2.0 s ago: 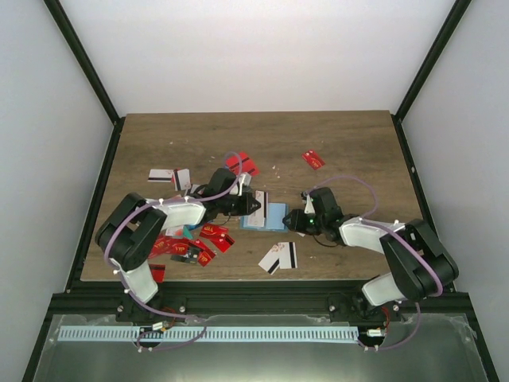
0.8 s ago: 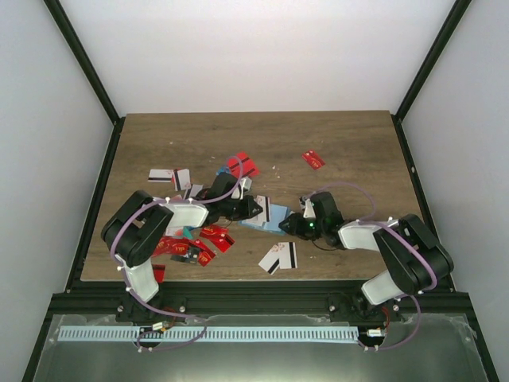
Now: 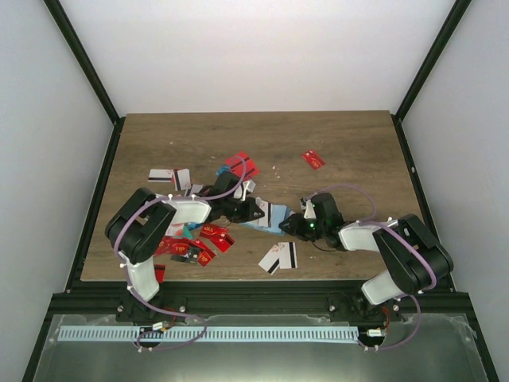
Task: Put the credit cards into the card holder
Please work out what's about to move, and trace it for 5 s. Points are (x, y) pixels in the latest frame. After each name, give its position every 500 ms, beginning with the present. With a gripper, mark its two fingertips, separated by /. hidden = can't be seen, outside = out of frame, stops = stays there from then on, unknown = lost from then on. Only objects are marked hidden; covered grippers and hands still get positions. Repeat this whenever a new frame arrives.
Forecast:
blue card holder: (266, 217) (266, 217) (265, 217) (265, 217) (265, 217) (265, 217) (265, 218) (265, 218) (265, 219) (263, 219) (256, 219)
robot's right gripper: (280, 225)/(286, 228) (280, 225)/(286, 228) (279, 225)/(285, 228) (279, 225)/(284, 228) (278, 225)/(283, 227) (277, 225)/(283, 227) (283, 221)/(291, 223) (283, 213)/(290, 215) (283, 213)/(289, 214) (284, 211)/(290, 213) (286, 217)/(293, 218)

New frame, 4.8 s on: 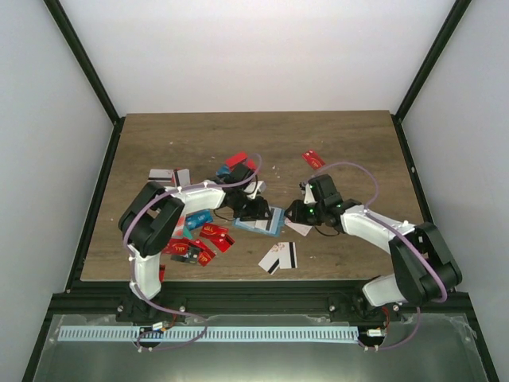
blue card holder: (259, 219) (249, 220) (244, 219) (245, 219) (244, 219) (244, 219) (245, 220) (246, 221) (246, 222) (250, 224) (251, 224)
white card with black stripe: (265, 218) (252, 218) (249, 218) (250, 218) (250, 218) (250, 218) (252, 219) (254, 220) (254, 220) hidden hidden
robot's left gripper: (260, 218)/(270, 217) (249, 216)/(267, 217) (241, 212)/(266, 215) (244, 209)/(257, 211) (242, 212)/(257, 215) (245, 214)/(261, 217) (246, 215)/(264, 217) (250, 218)/(266, 219) (246, 211)/(265, 217) (247, 221)/(265, 231) (249, 223)/(265, 232)
robot's right gripper: (286, 213)/(292, 214) (283, 219)/(289, 221) (278, 220)/(284, 222) (274, 224)/(279, 225) (270, 226)/(275, 227) (268, 226)/(272, 227) (265, 225)/(270, 226) (265, 225)/(269, 226) (270, 220)/(276, 221) (285, 216)/(292, 217) (286, 218)/(293, 219)

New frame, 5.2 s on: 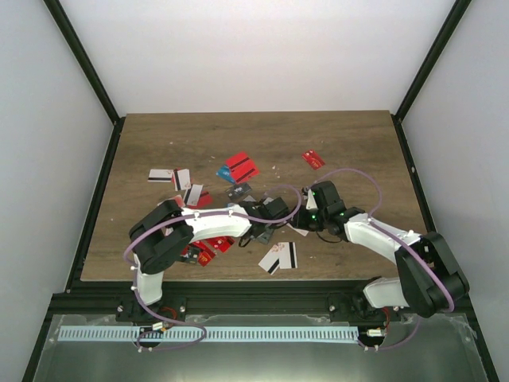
blue card holder: (251, 224) (247, 221) (244, 219) (243, 218) (243, 218) (243, 218) (242, 216) stops
robot's left gripper: (250, 223)/(264, 230) (250, 220)/(258, 223) (244, 215)/(253, 218) (240, 210)/(247, 211) (247, 208)/(253, 208) (248, 208)/(254, 208) (250, 206)/(255, 206) stops
robot's right gripper: (287, 218)/(293, 219) (282, 220)/(289, 221) (267, 218)/(276, 217) (257, 218)/(266, 217) (254, 219)/(262, 218) (257, 215)/(265, 213) (252, 231)/(259, 229) (252, 231)/(260, 228) (253, 227)/(261, 225) (252, 227)/(260, 224) (249, 222)/(257, 220)

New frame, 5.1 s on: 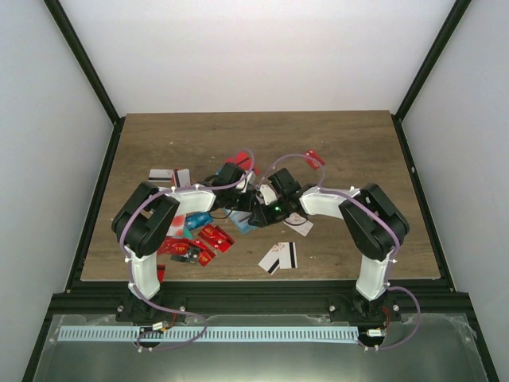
robot's left gripper: (253, 204)/(258, 204) (253, 204)/(258, 204) (252, 204)/(257, 204) (255, 207)/(260, 208) (255, 207)/(260, 207) (229, 188)/(242, 188) (204, 197)/(219, 195) (209, 194)/(223, 193) (210, 193)/(223, 192) (210, 194)/(223, 193) (215, 196)/(228, 194)
robot's right gripper: (249, 223)/(257, 220) (245, 223)/(251, 222) (242, 225)/(248, 224) (247, 231)/(253, 229) (251, 244)/(256, 242) (257, 245)/(264, 243) (248, 225)/(261, 226) (236, 222)/(255, 221) (252, 228)/(267, 225) (261, 227)/(270, 226) (268, 222)/(274, 222)

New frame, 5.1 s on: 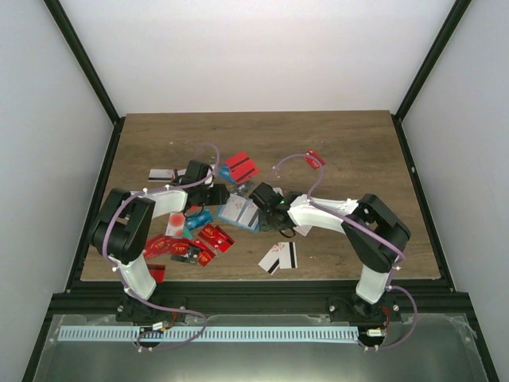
blue card holder: (240, 213) (242, 213) (247, 215) (254, 216) (254, 218) (253, 218) (251, 216) (248, 215) stops
robot's left gripper: (216, 196)/(229, 195) (224, 199)/(236, 198) (228, 203)/(239, 202) (246, 201)/(256, 201) (255, 207)/(265, 207) (258, 208)/(267, 207) (255, 206)/(264, 205) (247, 203)/(256, 203) (241, 211)/(243, 211) (243, 217)/(244, 217) (242, 216)/(244, 216)
robot's right gripper: (269, 221)/(274, 221) (270, 218)/(271, 218) (272, 218)/(272, 218) (272, 218)/(272, 218) (272, 217)/(272, 217) (267, 217)/(268, 217) (259, 221)/(261, 221) (257, 218)/(259, 218) (257, 218)/(260, 218) (255, 213)/(257, 214) (255, 210)/(257, 210)

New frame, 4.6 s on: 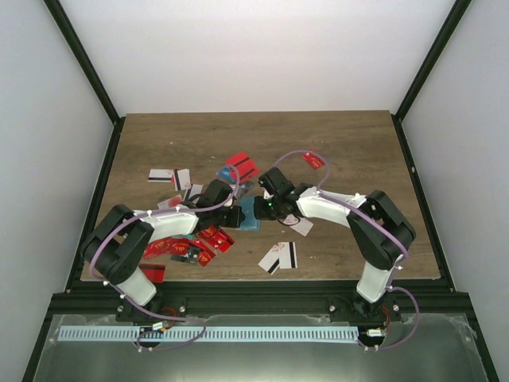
robot's left gripper: (243, 217)/(244, 217) (242, 216)/(244, 216) (243, 214)/(245, 214) (244, 214)/(246, 215) (246, 214)/(251, 214) (248, 210)/(253, 211) (251, 211)/(255, 211) stops

